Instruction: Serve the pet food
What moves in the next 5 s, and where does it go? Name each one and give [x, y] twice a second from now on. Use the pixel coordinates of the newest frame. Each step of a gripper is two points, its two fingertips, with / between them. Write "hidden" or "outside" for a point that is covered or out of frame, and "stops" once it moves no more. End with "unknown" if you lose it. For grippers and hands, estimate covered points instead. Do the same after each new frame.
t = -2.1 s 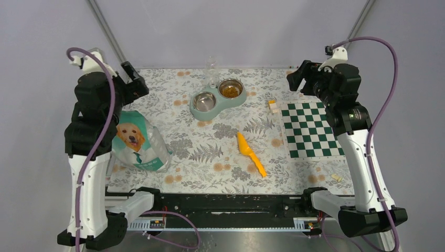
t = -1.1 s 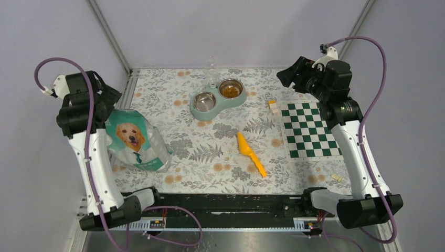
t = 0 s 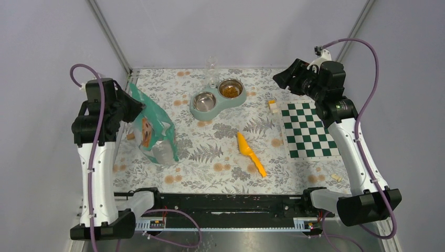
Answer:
teal pet food bag: [154, 127] [168, 129] [181, 131] [191, 131] [200, 131] [202, 130] [202, 129] [200, 129] [201, 133] stops
robot's left gripper: [144, 104]/[144, 104] [158, 110]/[159, 110] [180, 106]/[180, 105] [189, 104]/[190, 103] [196, 104]/[196, 103] [179, 91]/[191, 78] [158, 116]/[167, 109] [179, 139]/[185, 135] [181, 145]/[186, 141] [157, 115]/[177, 104] [152, 104]/[174, 97]
robot's right gripper: [274, 77]/[285, 80] [270, 80]/[280, 84] [270, 87]/[280, 90] [271, 87]/[282, 91] [271, 89]/[282, 93] [262, 94]/[275, 97] [234, 111]/[245, 113] [216, 126]/[224, 127] [215, 134]/[223, 135] [222, 103]/[233, 104] [211, 106]/[223, 104]

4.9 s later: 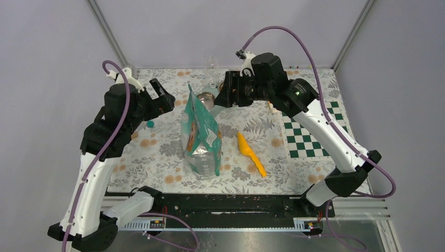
robot's left gripper: [152, 106]/[174, 97] [168, 101]/[181, 95] [180, 102]/[187, 99] [181, 103]/[187, 101] [185, 104]/[188, 103] [188, 106]/[192, 105] [189, 109]/[190, 108] [188, 110]/[195, 108] [192, 115]/[198, 113] [193, 115]/[196, 114] [196, 116]/[200, 114]
robot's right gripper: [215, 102]/[227, 101] [196, 106]/[204, 106] [197, 110]/[199, 110] [195, 111]/[198, 111] [191, 110]/[195, 110] [193, 109]/[193, 109] [198, 109]/[198, 109] stops

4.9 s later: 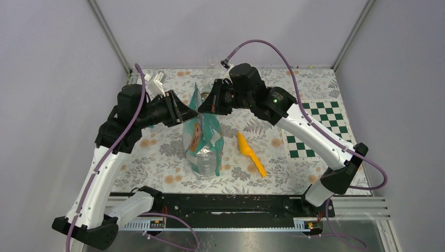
teal pet food bag: [203, 135] [203, 135] [203, 134] [203, 134] [201, 133] [193, 130] stops
robot's left gripper: [196, 115]/[200, 114] [198, 115]/[198, 115] [193, 116]/[194, 116] [194, 113]/[199, 112] [190, 107]/[190, 107] [160, 104]/[161, 104] [140, 89]/[148, 88] [151, 89]/[168, 88] [158, 91]/[176, 90] [157, 90]/[180, 89] [154, 89]/[176, 89]
robot's right gripper: [199, 110]/[199, 110] [200, 110]/[200, 110] [206, 107]/[206, 107] [202, 111]/[206, 109] [207, 110]/[207, 110] [205, 103]/[205, 103] [198, 102]/[205, 101] [197, 98]/[213, 94] [250, 116]/[265, 115] [249, 156]/[261, 153] [250, 161]/[258, 159]

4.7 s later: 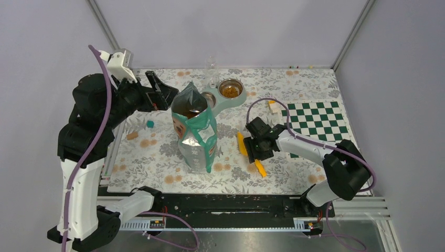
orange plastic scoop: [250, 153] [249, 150] [241, 112] [233, 79] [233, 69] [226, 76] [225, 78] [217, 62] [213, 57] [214, 64] [215, 71]
robot's left gripper: [155, 89]/[178, 89] [154, 88]/[176, 88] [162, 85]/[183, 84] [185, 73]/[199, 67] [194, 70]/[205, 65] [200, 75]/[206, 74] [206, 80]/[206, 80] [191, 62]/[192, 62] [193, 61]/[193, 61] [196, 65]/[196, 65] [195, 72]/[195, 72]
robot's right gripper: [251, 162]/[261, 159] [249, 160]/[253, 159] [244, 120]/[248, 117] [244, 85]/[247, 79] [244, 66]/[246, 61] [238, 69]/[239, 64] [236, 76]/[238, 64] [256, 76]/[276, 55] [243, 71]/[256, 71] [231, 47]/[229, 60] [232, 47]/[229, 60]

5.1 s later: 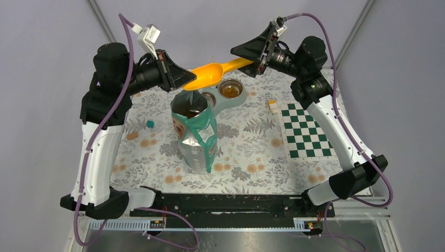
teal pet food bag: [194, 128] [194, 128] [194, 128] [194, 128] [194, 128] [193, 128] [187, 128] [168, 123] [169, 122] [178, 124] [187, 127]
orange plastic scoop: [215, 73] [215, 75] [215, 75] [215, 75] [221, 77] [228, 79] [234, 77] [237, 75] [237, 77] [233, 89] [230, 102]
robot's left gripper: [195, 75]/[196, 75] [197, 76]/[197, 76] [197, 76]/[197, 76] [197, 76]/[197, 77] [166, 80]/[183, 81] [167, 101]/[179, 101] [160, 99]/[160, 99] [144, 97]/[145, 97] [152, 92]/[152, 92] [180, 92]/[181, 92] [199, 95]/[200, 95]
robot's right gripper: [231, 50]/[230, 62] [231, 58]/[231, 63] [231, 58]/[231, 64] [231, 63]/[231, 66] [236, 63]/[237, 66] [243, 68]/[245, 69] [248, 67]/[251, 68] [251, 65]/[254, 66] [250, 67]/[253, 69] [237, 78]/[239, 80] [234, 92]/[238, 94]

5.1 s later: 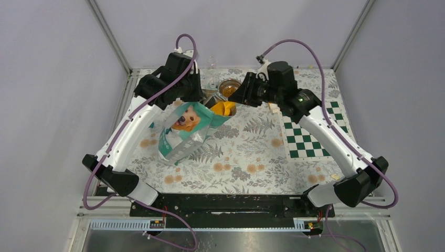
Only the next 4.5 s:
teal pet food bag: [190, 127] [193, 126] [191, 126] [189, 126] [186, 125] [182, 124] [176, 123] [167, 120] stops
orange plastic scoop: [229, 105] [212, 113] [208, 113] [212, 110] [222, 105] [226, 100] [230, 90] [231, 78] [226, 85] [222, 92]
robot's left gripper: [203, 96]/[203, 96] [211, 99]/[212, 99] [207, 99]/[207, 99] [203, 98]/[203, 98] [199, 96]/[199, 96] [193, 94]/[193, 95] [177, 90]/[177, 90] [155, 89]/[156, 89] stops
robot's right gripper: [229, 99]/[233, 100] [215, 112]/[219, 114] [207, 107]/[209, 109] [228, 99]/[229, 102] [240, 96]/[240, 99] [243, 93]/[243, 95] [248, 82]/[248, 85] [249, 71]/[249, 75] [237, 82]/[237, 85] [230, 84]/[232, 86]

